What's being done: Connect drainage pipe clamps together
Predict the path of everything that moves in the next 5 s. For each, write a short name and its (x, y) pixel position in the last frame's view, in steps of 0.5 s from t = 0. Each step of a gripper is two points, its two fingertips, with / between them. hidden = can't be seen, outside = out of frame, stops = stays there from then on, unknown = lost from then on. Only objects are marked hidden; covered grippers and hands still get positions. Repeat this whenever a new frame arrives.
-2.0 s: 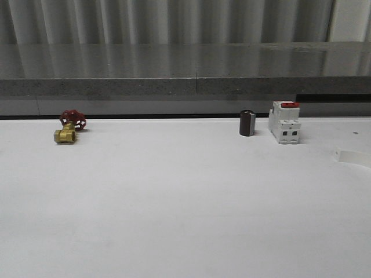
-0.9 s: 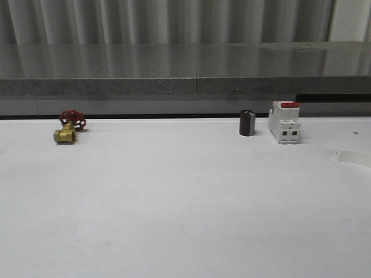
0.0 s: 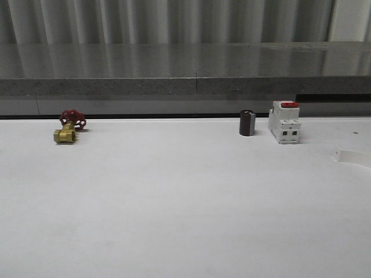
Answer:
white half-ring pipe clamp: hidden hidden hidden hidden hidden hidden (17, 104) (83, 103) (130, 101) (139, 124) (150, 150)
robot's left gripper: outside outside outside outside outside outside outside (71, 112)/(83, 111) (104, 111)/(115, 109) (115, 138)/(127, 136) (132, 161)/(144, 159)

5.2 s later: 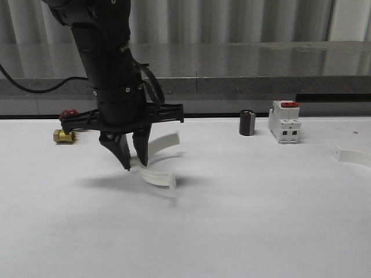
white half-ring pipe clamp: (154, 160) (152, 173) (153, 177) stops
robot's left gripper: (133, 167)/(144, 166) (128, 178)/(140, 177) (110, 175)/(151, 175) (81, 77)/(119, 82) outside outside outside outside stops

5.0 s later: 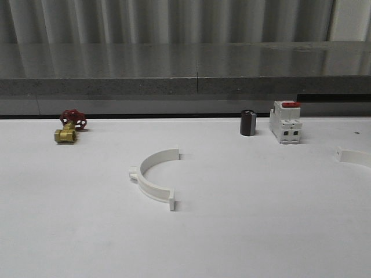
white half-ring pipe clamp: (369, 173) (369, 173) (369, 173) (367, 173) (365, 173) (309, 158) (276, 151) (257, 148) (232, 152) (214, 161) (210, 166)
robot's right gripper: outside outside outside outside outside (335, 168)/(350, 170) (269, 153)/(284, 155) (272, 155)/(286, 157) (245, 151)/(259, 154) (220, 168)/(233, 169) (222, 168)/(236, 169)

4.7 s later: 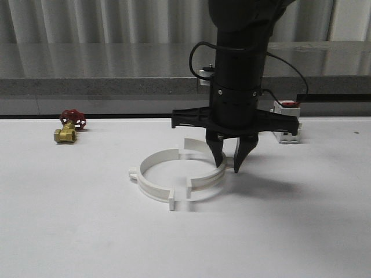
white half-ring pipe clamp: (209, 167) (211, 165) (207, 170) (203, 171) (201, 172) (200, 175) stops
robot's right gripper: (221, 168)/(234, 170) (222, 168)/(236, 169) (219, 170)/(232, 172) (217, 175)/(230, 177) (214, 175)/(227, 178) (210, 175)/(229, 179) (199, 163)/(227, 167) (250, 91)/(281, 91) outside outside outside

